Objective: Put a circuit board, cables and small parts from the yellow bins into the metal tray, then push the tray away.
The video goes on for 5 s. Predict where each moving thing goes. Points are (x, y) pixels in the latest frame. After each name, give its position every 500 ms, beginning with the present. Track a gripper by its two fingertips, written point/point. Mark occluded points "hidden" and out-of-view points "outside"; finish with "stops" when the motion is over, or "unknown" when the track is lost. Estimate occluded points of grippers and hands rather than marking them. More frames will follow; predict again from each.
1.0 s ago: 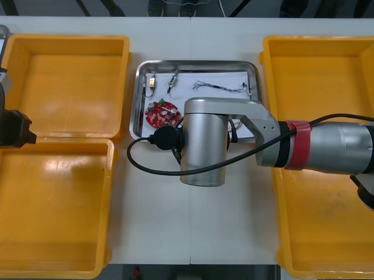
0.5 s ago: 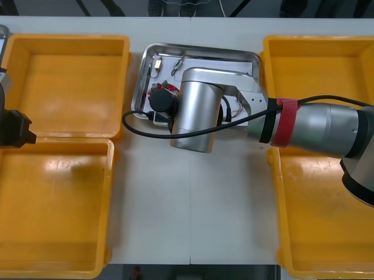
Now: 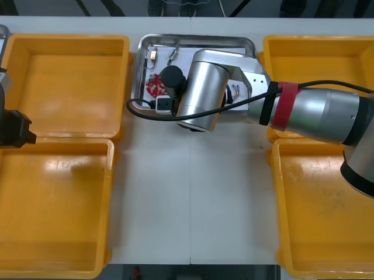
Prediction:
metal tray with electronic parts: (195, 73) (195, 64) (196, 59) (196, 54) stops
robot's right gripper: (197, 113)/(197, 109) (198, 104)/(198, 100) (196, 97)/(196, 93) (199, 92)/(199, 88) (196, 100)/(197, 83) (192, 109)/(194, 91) (204, 120)/(207, 101) (208, 110)/(222, 93) (233, 111)/(253, 102) (288, 122)/(310, 120) (341, 139)/(364, 142)

